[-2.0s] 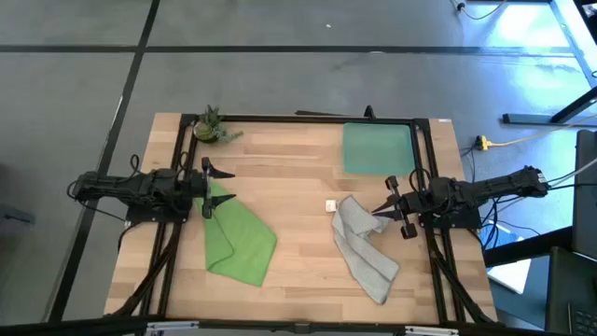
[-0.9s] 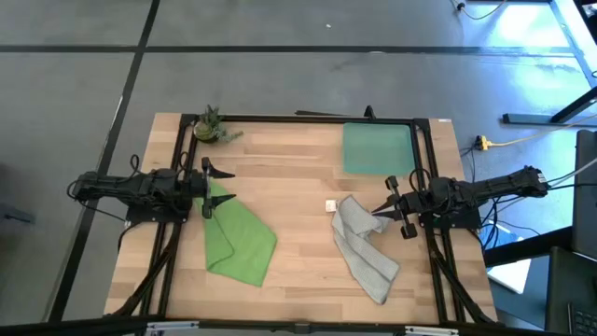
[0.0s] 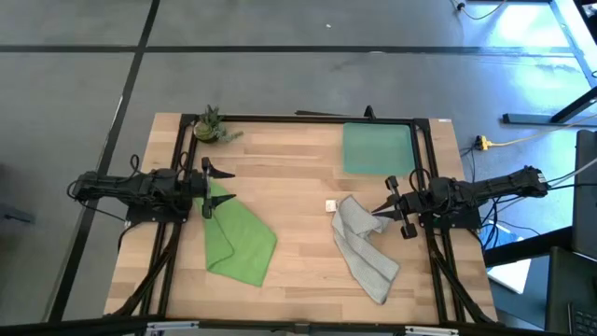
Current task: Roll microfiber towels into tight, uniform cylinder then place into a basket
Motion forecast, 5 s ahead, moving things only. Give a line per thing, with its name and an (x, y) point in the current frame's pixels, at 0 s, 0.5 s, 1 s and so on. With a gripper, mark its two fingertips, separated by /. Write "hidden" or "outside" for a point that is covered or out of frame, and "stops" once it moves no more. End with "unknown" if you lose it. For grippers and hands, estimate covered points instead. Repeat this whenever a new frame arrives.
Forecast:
robot's left gripper: (236, 177)/(236, 195) (236, 177)/(236, 195) (234, 171)/(236, 188) (234, 172)/(235, 184) (238, 190)/(236, 199) (237, 213)/(236, 221) (232, 235)/(232, 239) (228, 245)/(228, 245) (223, 250)/(224, 253) stops
robot's right gripper: (372, 215)/(371, 213) (372, 215)/(371, 213) (372, 215)/(371, 213) (372, 215)/(371, 213) (373, 214)/(372, 212) (375, 206)/(375, 205) (365, 202)/(364, 201) (357, 204)/(357, 204) stops

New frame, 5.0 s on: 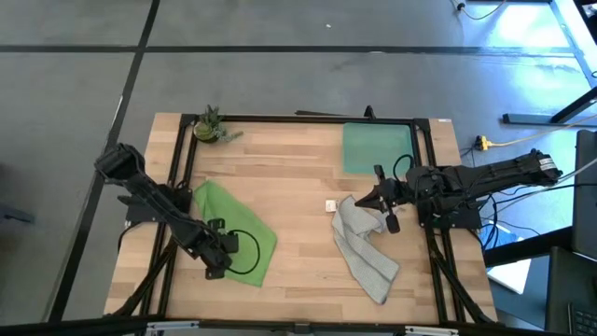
green microfiber towel: (235, 236) (241, 231) (256, 216) (271, 204) stops
robot's left gripper: (226, 251)/(226, 256) (232, 252)/(232, 252) (265, 223)/(265, 223) (274, 218)/(274, 219) (281, 215)/(281, 220) (280, 210)/(280, 215) (283, 213)/(283, 218) (283, 212)/(282, 217) (282, 215)/(281, 219) (281, 218)/(280, 222) (281, 220)/(280, 220)

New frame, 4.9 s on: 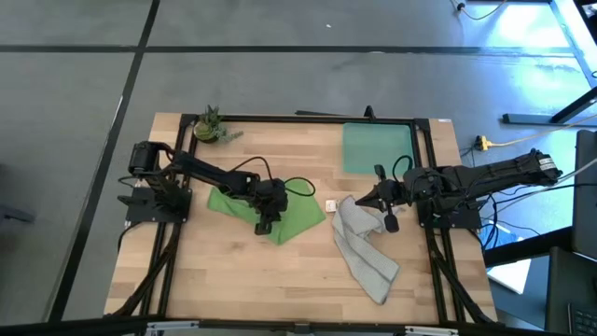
robot's left gripper: (281, 220)/(281, 220) (277, 215)/(277, 215) (266, 242)/(266, 242) (262, 245)/(262, 245) (260, 241)/(260, 241) (260, 241)/(260, 241) (260, 241)/(260, 241) (261, 241)/(261, 241) (261, 241)/(261, 241) (261, 239)/(261, 239) (257, 212)/(257, 212)
robot's right gripper: (356, 204)/(355, 204) (355, 204)/(355, 204) (353, 206)/(353, 205) (335, 217)/(334, 213) (319, 225)/(317, 219) (319, 225)/(318, 220) (318, 219)/(317, 214) (320, 220)/(319, 215) (319, 218)/(318, 213) (319, 215)/(319, 215) (319, 192)/(319, 192)

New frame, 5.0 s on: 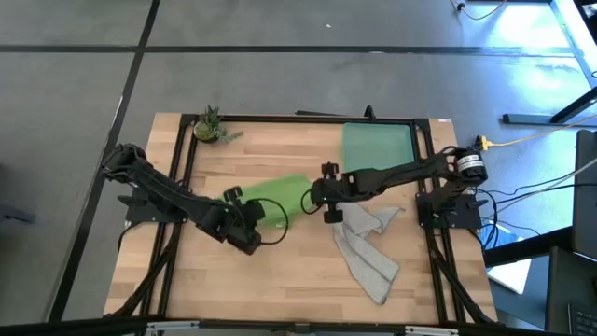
green microfiber towel: (271, 201) (273, 193) (276, 168) (281, 131) (280, 139) (276, 173) (277, 193) (278, 198) (277, 194) (278, 188) (279, 187)
robot's left gripper: (257, 212)/(257, 212) (250, 172)/(250, 172) (243, 131)/(243, 131) (227, 92)/(227, 92) (242, 127)/(242, 127) (243, 176)/(243, 176) (246, 228)/(246, 228) (242, 238)/(242, 238) (238, 205)/(238, 205) (234, 184)/(234, 184) (238, 178)/(239, 179)
robot's right gripper: (319, 192)/(319, 192) (310, 158)/(310, 158) (316, 122)/(316, 122) (320, 85)/(320, 85) (321, 125)/(321, 125) (326, 169)/(326, 169) (329, 214)/(329, 214) (326, 227)/(326, 227) (317, 193)/(317, 193) (312, 170)/(312, 170) (311, 167)/(311, 165)

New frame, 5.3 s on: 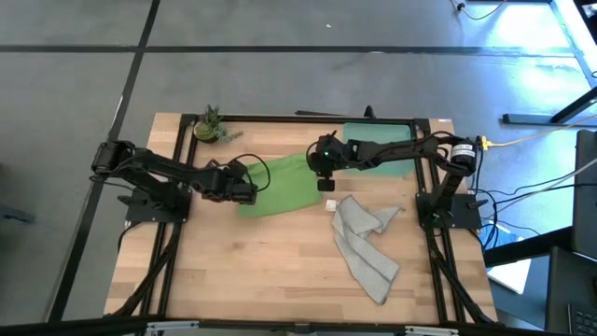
green microfiber towel: (279, 186) (279, 186) (282, 187) (282, 200) (281, 202) (280, 201) (281, 201) (281, 201) (281, 201) (281, 201) (280, 195)
robot's left gripper: (235, 174)/(239, 177) (243, 180)/(246, 185) (245, 199)/(248, 203) (257, 218)/(259, 223) (244, 198)/(246, 203) (248, 215)/(250, 220) (262, 220)/(263, 225) stops
robot's right gripper: (311, 169)/(311, 162) (312, 204)/(309, 194) (313, 207)/(311, 196) (312, 191)/(313, 181) (312, 214)/(310, 204) (309, 201)/(308, 191) (307, 187)/(306, 177) (308, 226)/(302, 216) (302, 241)/(295, 232) (299, 238)/(294, 232) (292, 219)/(292, 219)

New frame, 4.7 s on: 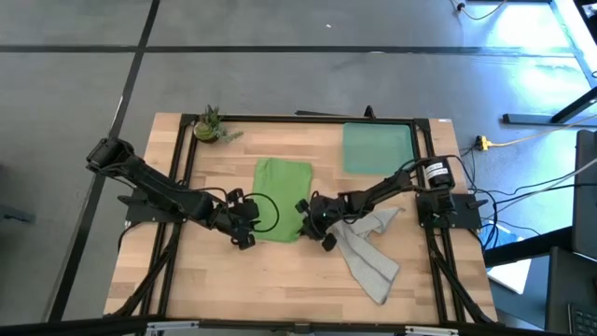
green microfiber towel: (281, 201) (279, 190) (278, 172) (279, 169) (279, 169) (281, 169) (284, 170) (284, 187) (280, 203) stops
robot's left gripper: (259, 216)/(261, 222) (259, 216)/(260, 221) (258, 216)/(260, 221) (258, 216)/(260, 221) (258, 216)/(260, 221) (261, 196)/(263, 201) (266, 185)/(269, 190) (268, 199)/(271, 204) (263, 231)/(263, 237) (260, 238)/(260, 244) (260, 237)/(260, 243)
robot's right gripper: (297, 233)/(296, 233) (290, 204)/(290, 204) (294, 165)/(294, 164) (297, 160)/(298, 159) (298, 163)/(300, 157) (301, 163)/(303, 154) (307, 178)/(308, 169) (308, 203)/(309, 194) (299, 224)/(300, 215) (296, 223)/(294, 214) (303, 228)/(299, 219)

